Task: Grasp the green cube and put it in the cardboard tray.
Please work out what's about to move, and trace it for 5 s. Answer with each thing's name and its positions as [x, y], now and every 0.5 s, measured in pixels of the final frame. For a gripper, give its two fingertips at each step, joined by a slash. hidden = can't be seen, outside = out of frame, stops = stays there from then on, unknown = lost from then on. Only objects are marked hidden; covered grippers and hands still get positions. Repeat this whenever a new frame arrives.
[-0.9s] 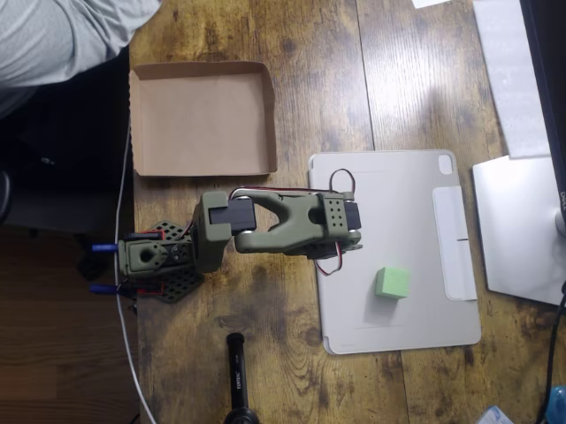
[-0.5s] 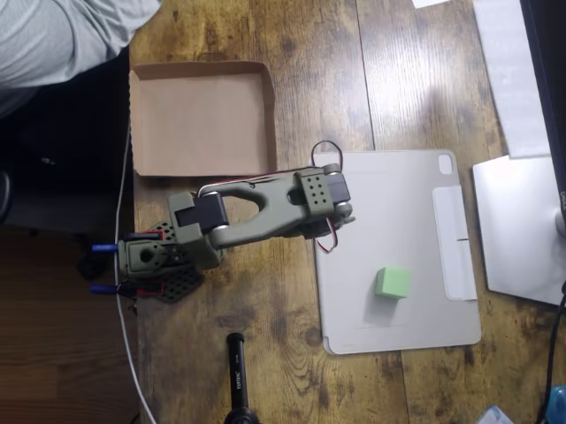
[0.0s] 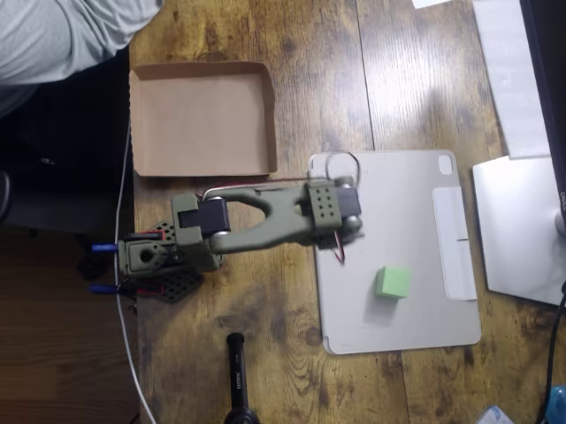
gripper: [281, 243]/[281, 243] [328, 263]/[328, 263] [366, 280]/[366, 280] [378, 274]/[388, 274] [365, 284]/[390, 285] [362, 290]/[374, 291] [361, 266]/[371, 266] [269, 162]/[279, 153] [203, 150]/[208, 138] [207, 152]/[216, 129] [256, 190]/[262, 185]

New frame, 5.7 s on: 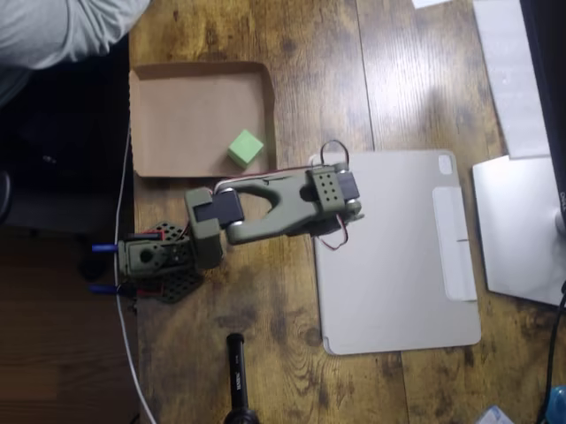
gripper: [254, 237]/[254, 237] [249, 244]/[249, 244] [247, 245]/[247, 245] [251, 245]/[251, 245] [250, 246]/[250, 246] [246, 246]/[246, 246] [247, 245]/[247, 245] [250, 241]/[250, 241] stops

